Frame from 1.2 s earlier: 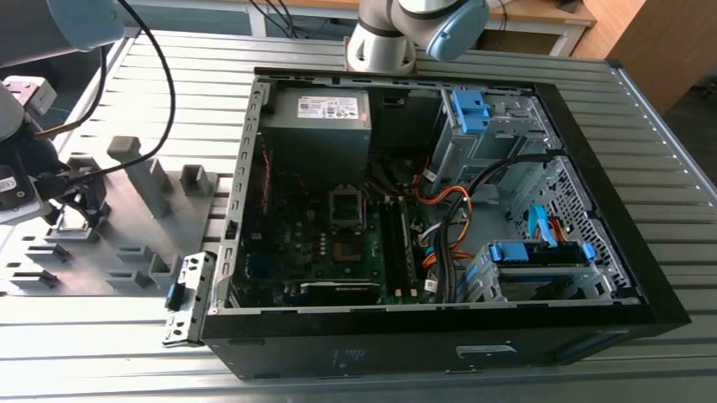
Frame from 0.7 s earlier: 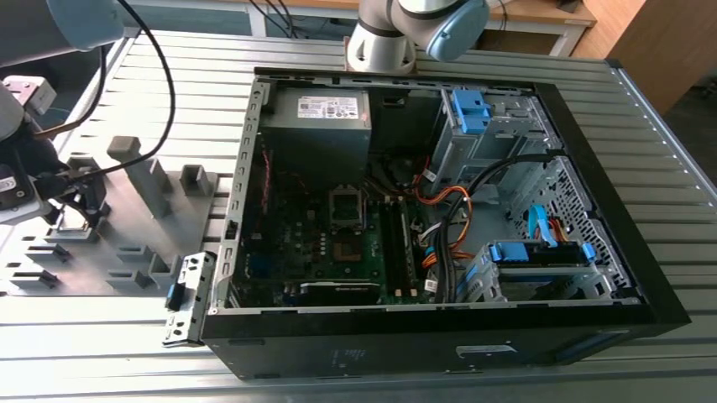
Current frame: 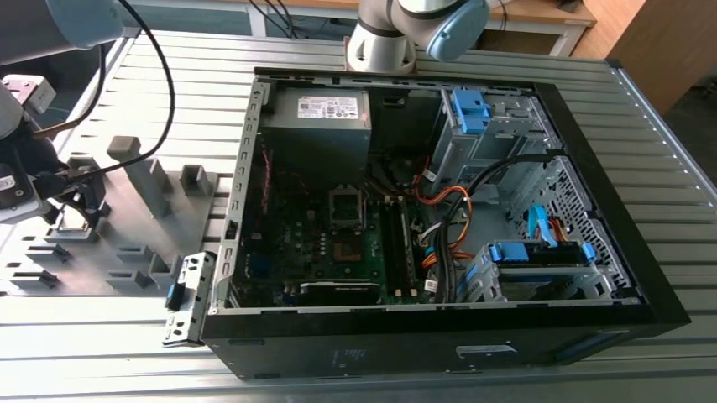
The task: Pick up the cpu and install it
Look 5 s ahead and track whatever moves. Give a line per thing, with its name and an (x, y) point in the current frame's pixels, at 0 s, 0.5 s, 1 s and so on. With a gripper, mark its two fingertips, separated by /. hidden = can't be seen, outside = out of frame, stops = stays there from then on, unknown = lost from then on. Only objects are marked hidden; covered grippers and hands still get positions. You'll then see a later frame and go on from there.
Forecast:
small silver CPU chip: (73, 219) (73, 219) (73, 219) (73, 219) (73, 219) (72, 218) (71, 216) (70, 215) (68, 212) (58, 203) (49, 194)
gripper: (96, 220)/(58, 219) (95, 220)/(57, 220) (96, 220)/(58, 220) (96, 220)/(58, 220) (96, 220)/(58, 220) (92, 221)/(63, 220) (92, 221)/(63, 220) (92, 220)/(63, 220) (88, 216)/(58, 216) (80, 207)/(49, 207) (70, 197)/(39, 197)

